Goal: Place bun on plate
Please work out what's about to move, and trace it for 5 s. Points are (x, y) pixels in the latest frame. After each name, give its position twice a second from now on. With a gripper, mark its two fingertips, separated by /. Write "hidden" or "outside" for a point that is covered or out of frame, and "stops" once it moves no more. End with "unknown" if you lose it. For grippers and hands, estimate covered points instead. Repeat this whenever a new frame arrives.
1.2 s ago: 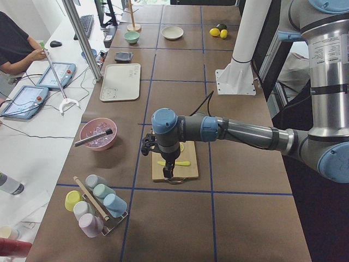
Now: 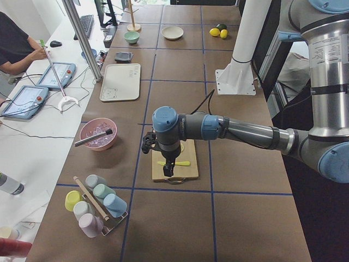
cream round plate: (172, 33) (172, 33) (172, 33) (172, 33) (172, 33) (172, 33) (171, 34) (170, 52) (170, 71) (171, 76) (171, 78)
left gripper: (168, 176)/(169, 174) (168, 176)/(169, 173) (168, 176)/(169, 173) (168, 175)/(170, 172) (168, 175)/(170, 173) (168, 176)/(170, 173) (168, 176)/(170, 173) (168, 175)/(169, 172) (168, 174)/(169, 171) (168, 173)/(169, 170) (167, 162)/(169, 160)
right gripper: outside outside outside (173, 27)/(173, 25) (173, 27)/(173, 25) (173, 27)/(173, 26) (172, 28)/(172, 26) (172, 45)/(172, 43) (172, 64)/(172, 62) (173, 68)/(173, 66) (172, 61)/(172, 58)

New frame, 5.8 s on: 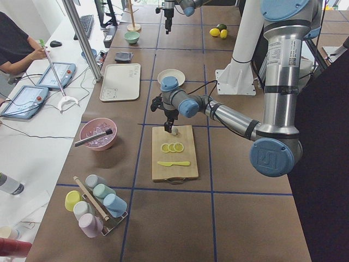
small white bun: (174, 131) (174, 131) (174, 131) (174, 124) (172, 111) (171, 98) (180, 75) (178, 74) (175, 76) (172, 78) (171, 78)
left gripper: (167, 132)/(169, 130) (168, 133)/(169, 131) (168, 134)/(170, 131) (169, 128)/(170, 125) (169, 114)/(171, 111) (170, 101)/(172, 98) (180, 77)/(182, 75) (179, 77)/(180, 74) (175, 79)/(177, 76) (172, 81)/(173, 78) (163, 88)/(165, 85)
right gripper: (167, 34)/(167, 32) (168, 33)/(168, 31) (169, 31)/(169, 29) (169, 30)/(170, 28) (169, 30)/(170, 28) (170, 30)/(170, 28) (172, 29)/(172, 26) (172, 28)/(172, 26) (172, 28)/(172, 26) (172, 28)/(172, 26) (169, 23)/(170, 21)

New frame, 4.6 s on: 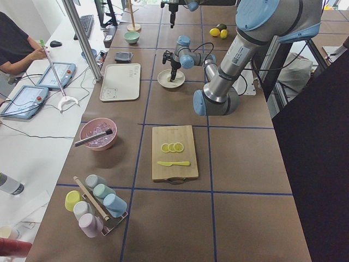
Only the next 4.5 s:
left gripper: (171, 81)/(173, 79) (162, 89)/(163, 86) (154, 113)/(156, 111) (147, 148)/(149, 145) (144, 171)/(147, 168) (149, 175)/(152, 172) (152, 177)/(154, 174) (152, 176)/(154, 174) (155, 177)/(157, 174) (158, 177)/(159, 174)

